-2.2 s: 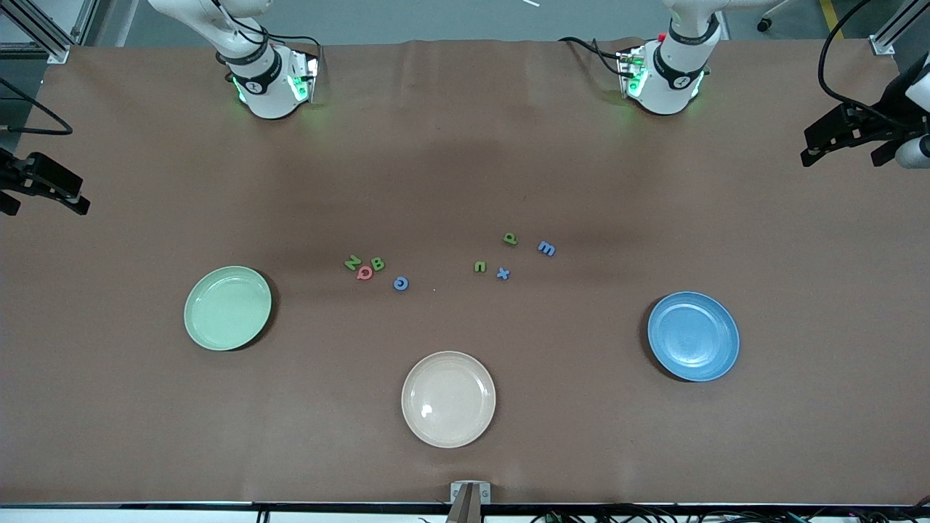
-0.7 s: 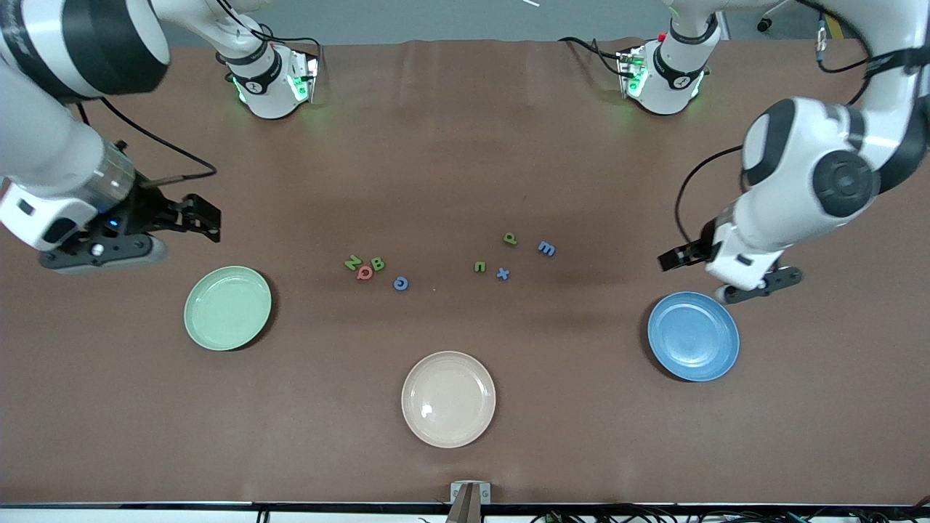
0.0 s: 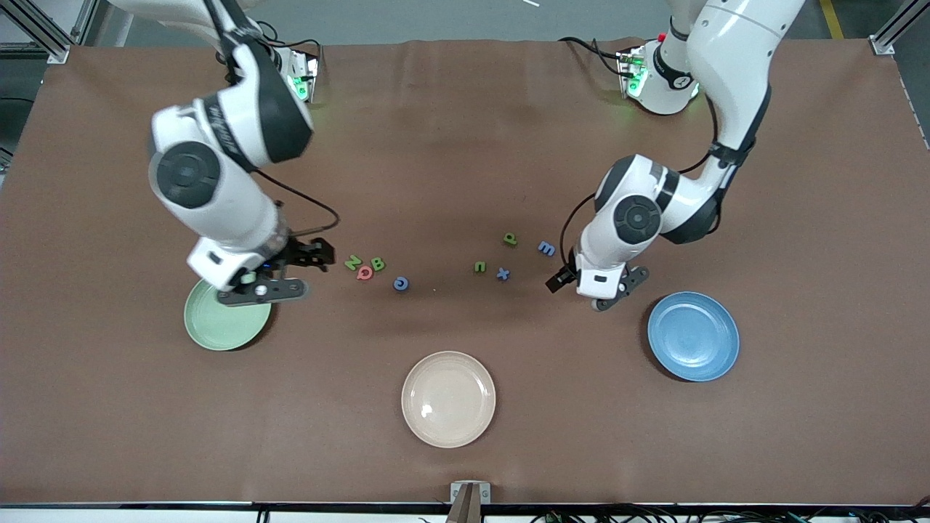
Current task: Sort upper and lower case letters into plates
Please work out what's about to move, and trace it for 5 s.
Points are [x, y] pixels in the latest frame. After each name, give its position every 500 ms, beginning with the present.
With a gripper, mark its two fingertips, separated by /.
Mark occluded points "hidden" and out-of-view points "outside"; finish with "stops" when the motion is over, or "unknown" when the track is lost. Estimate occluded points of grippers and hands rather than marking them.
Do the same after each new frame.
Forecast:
blue letter m: [546, 248] [546, 248] hidden hidden [607, 283] [670, 305] hidden hidden hidden [700, 320] [700, 320]
robot's left gripper: [556, 285]/[586, 263] [541, 261]/[560, 242] [542, 254]/[556, 240] [545, 256]/[552, 248] [606, 296]/[613, 287] [690, 319]/[696, 310] [704, 326]/[716, 312] [668, 324]/[695, 299] [584, 297]/[607, 273] [523, 259]/[540, 236] [502, 241]/[516, 220]
robot's right gripper: [271, 272]/[320, 266] [339, 289]/[380, 287] [366, 292]/[405, 290] [385, 287]/[421, 285] [387, 288]/[418, 287] [389, 286]/[413, 286] [394, 286]/[407, 286] [377, 288]/[391, 288] [264, 295]/[279, 294] [221, 303]/[235, 300] [233, 295]/[246, 292]

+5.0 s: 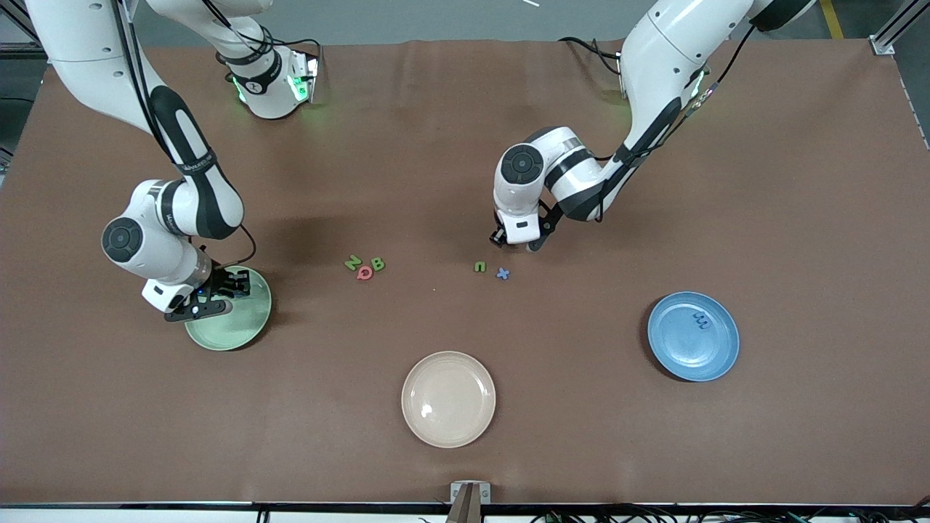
robot's left gripper: [502, 241]/[516, 221] [502, 247]/[515, 227] [504, 249]/[514, 231] [507, 248]/[512, 239] [554, 293]/[559, 284] [621, 321]/[627, 311] [673, 335]/[680, 326] [687, 340]/[700, 326] [675, 343]/[699, 317] [649, 329]/[678, 304] [618, 317]/[649, 293]
robot's right gripper: [233, 294]/[247, 292] [236, 291]/[249, 288] [227, 294]/[262, 285] [258, 292]/[295, 277] [306, 285]/[338, 262] [344, 282]/[367, 251] [344, 277]/[366, 248] [347, 276]/[363, 254] [349, 274]/[360, 260] [349, 273]/[357, 263] [285, 282]/[295, 272]

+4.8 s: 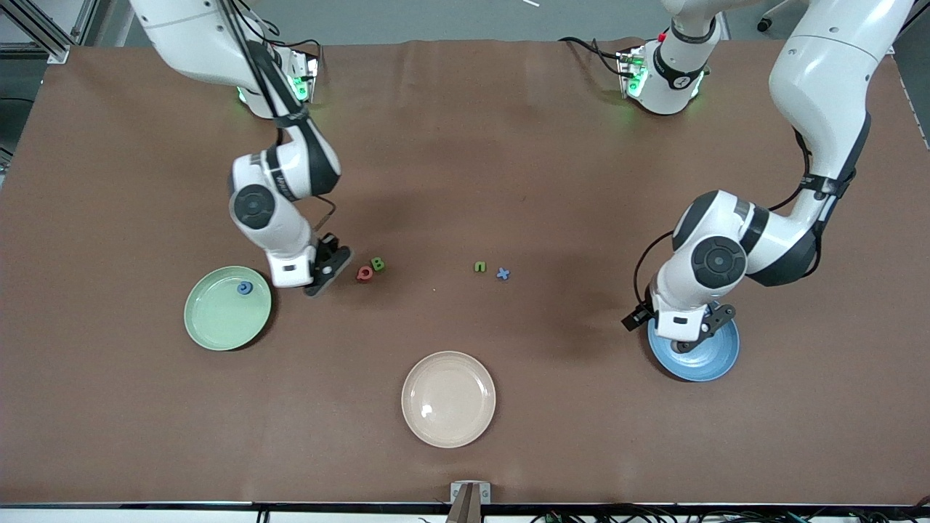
robot's left gripper: [633, 322]/[664, 297] [595, 310]/[626, 285] [528, 290]/[554, 264] [498, 282]/[512, 258] [495, 282]/[505, 263] [498, 286]/[507, 269] [500, 283]/[504, 274] [528, 308]/[532, 299] [576, 323]/[582, 314] [619, 337]/[626, 328] [663, 345]/[670, 337]
robot's right gripper: [322, 277]/[331, 267] [230, 295]/[241, 285] [222, 315]/[236, 310] [240, 321]/[254, 318] [238, 320]/[258, 316] [226, 324]/[263, 315] [280, 290]/[313, 306] [335, 271]/[362, 294] [358, 266]/[381, 287] [361, 270]/[375, 284] [361, 272]/[372, 281]

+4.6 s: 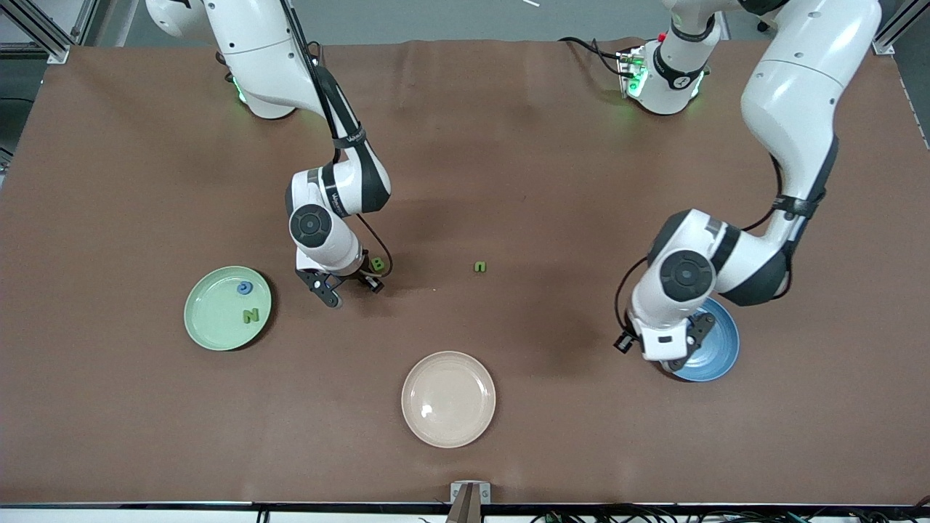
robot's left gripper: [628, 339]/[634, 330] [666, 345]/[673, 337] [695, 344]/[703, 336] [706, 340]/[714, 332] [715, 332]/[723, 325] [709, 333]/[722, 322] [669, 334]/[700, 309] [575, 306]/[608, 281] [491, 268]/[523, 248] [483, 263]/[508, 251] [471, 256]/[495, 251]
robot's right gripper: [362, 271]/[374, 283] [361, 272]/[371, 281] [298, 285]/[311, 292] [207, 294]/[222, 298] [190, 294]/[204, 296] [212, 297]/[226, 298] [211, 296]/[230, 298] [233, 290]/[267, 299] [314, 266]/[342, 289] [365, 256]/[388, 281] [369, 255]/[388, 277]

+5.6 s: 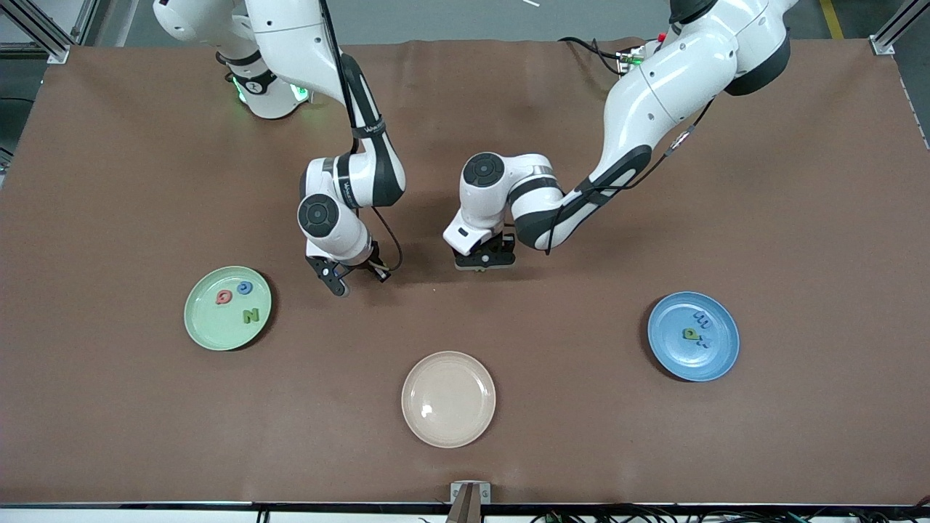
robot's left gripper: [471, 260]/[493, 259] [473, 261]/[490, 261] [474, 263]/[491, 263] [478, 270]/[495, 270] [479, 271]/[493, 271] [479, 271]/[493, 271] [491, 283]/[505, 282] [540, 298]/[556, 295] [639, 332]/[655, 328] [694, 338]/[709, 334] [685, 341]/[717, 331]
robot's right gripper: [375, 261]/[384, 271] [355, 266]/[365, 275] [250, 288]/[264, 294] [212, 303]/[225, 307] [215, 320]/[228, 322] [223, 322]/[236, 324] [214, 321]/[242, 326] [211, 318]/[245, 325] [212, 318]/[247, 323] [192, 304]/[231, 310] [175, 296]/[217, 300]

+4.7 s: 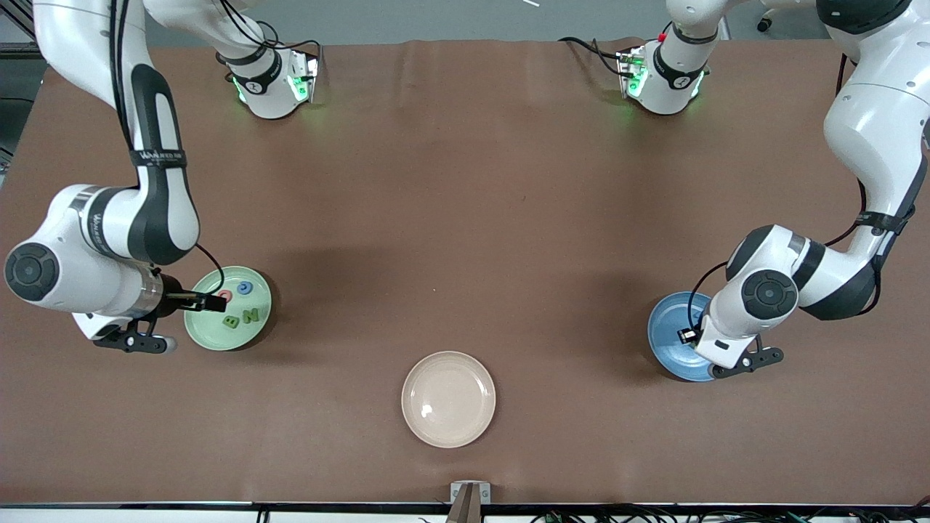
robot's left gripper: [694, 339]/[711, 333] [677, 344]/[718, 333] [739, 343]/[787, 334] [751, 320]/[806, 314] [735, 310]/[793, 307] [690, 321]/[749, 319] [734, 296]/[798, 293] [804, 206]/[869, 197] [802, 154]/[869, 147] [796, 155]/[863, 151] [786, 167]/[852, 165]
robot's right gripper: [182, 302]/[223, 307] [168, 293]/[211, 295] [148, 285]/[195, 285] [101, 242]/[152, 243] [77, 221]/[131, 221] [42, 210]/[101, 211] [37, 209]/[97, 210] [28, 196]/[90, 193] stops

